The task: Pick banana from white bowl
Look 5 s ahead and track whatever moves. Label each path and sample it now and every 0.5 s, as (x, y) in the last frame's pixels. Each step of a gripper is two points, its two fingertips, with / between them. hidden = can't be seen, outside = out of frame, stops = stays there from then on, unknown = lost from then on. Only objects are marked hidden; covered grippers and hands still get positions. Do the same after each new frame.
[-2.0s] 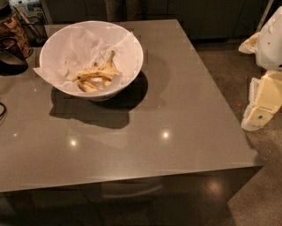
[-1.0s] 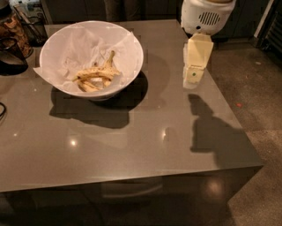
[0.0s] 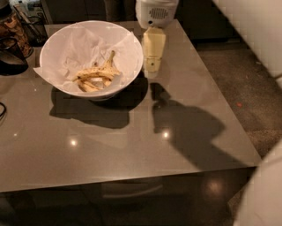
robot gripper: (151, 77)/(149, 22) (131, 75)/(128, 22) (123, 71)/(120, 19) (116, 67)/(116, 18) (109, 64)/(111, 17) (104, 62)/(108, 17) (102, 64)/(107, 22) (105, 67)/(109, 26) (106, 70)/(109, 29) (105, 72)/(109, 32) (104, 73)/(107, 34)

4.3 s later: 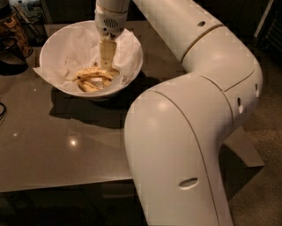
spotted yellow banana: (97, 73) (97, 73) (97, 73) (97, 73) (97, 73) (97, 73) (97, 73) (96, 72) (92, 69) (90, 68) (89, 70)
robot gripper: (106, 71)/(109, 31) (104, 72)/(108, 33) (103, 74)/(106, 35) (99, 77)/(103, 38) (95, 79)/(100, 41) (94, 77)/(97, 60) (94, 76)/(96, 67) (93, 75)/(95, 66) (90, 72)/(92, 63) (87, 72)/(90, 61) (85, 73)/(89, 62)

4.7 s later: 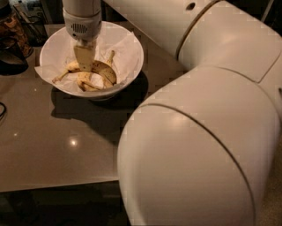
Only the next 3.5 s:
spotted yellow banana: (90, 68) (89, 71) (87, 73) (86, 77) (88, 86) (90, 96) (87, 102) (85, 109)
robot gripper: (86, 72)/(89, 61) (84, 74)/(88, 63) (83, 77)/(87, 65) (82, 80)/(86, 68) (84, 90)/(89, 77) (85, 100)/(91, 86) (82, 107)/(89, 91) (79, 113)/(87, 97)

